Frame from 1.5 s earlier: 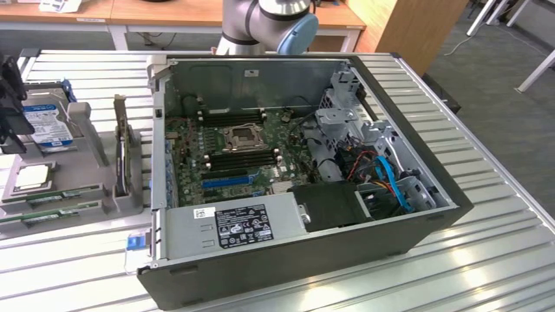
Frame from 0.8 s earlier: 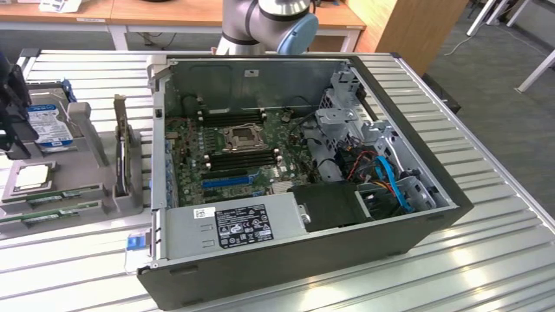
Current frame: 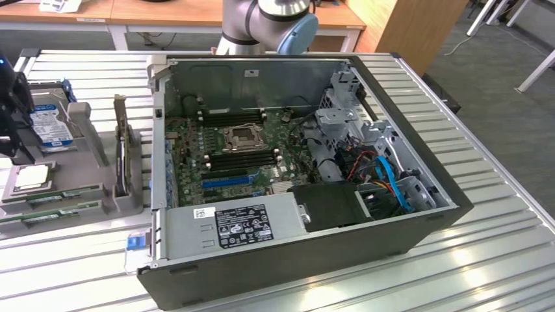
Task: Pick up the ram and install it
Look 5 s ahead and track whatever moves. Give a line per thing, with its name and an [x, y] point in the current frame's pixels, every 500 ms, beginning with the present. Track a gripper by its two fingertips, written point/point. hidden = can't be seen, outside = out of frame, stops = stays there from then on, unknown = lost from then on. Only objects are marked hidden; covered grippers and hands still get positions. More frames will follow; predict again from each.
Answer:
black two-finger gripper: [40, 143]/[33, 163] [42, 146]/[35, 166] [44, 150]/[37, 168] [46, 153]/[39, 171] [48, 156]/[41, 174] [50, 159]/[44, 177] [52, 161]/[46, 180] [53, 164]/[47, 183] [52, 166]/[46, 185] [52, 168]/[46, 188] [51, 170]/[45, 190]

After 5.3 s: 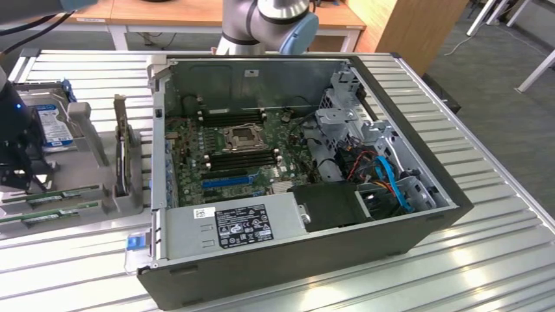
black two-finger gripper: [51, 172]/[45, 192] [49, 176]/[43, 196] [48, 180]/[43, 200] [48, 182]/[43, 203] [48, 183]/[43, 203] [49, 184]/[44, 205] [51, 186]/[46, 206] [53, 187]/[48, 208] [53, 187]/[48, 208] [57, 187]/[53, 208] [64, 186]/[59, 207]

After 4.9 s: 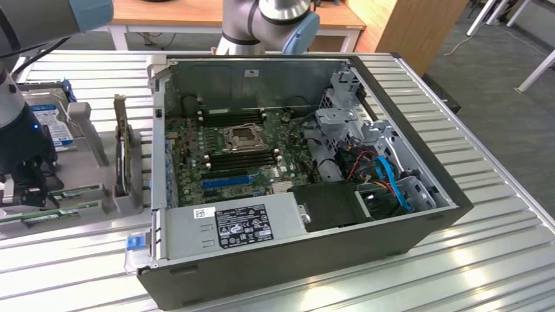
black two-finger gripper: [63, 186]/[59, 207] [64, 186]/[60, 207] [65, 186]/[61, 207] [66, 188]/[63, 209] [67, 190]/[64, 210] [68, 190]/[65, 211] [70, 191]/[67, 212] [72, 192]/[69, 212] stops

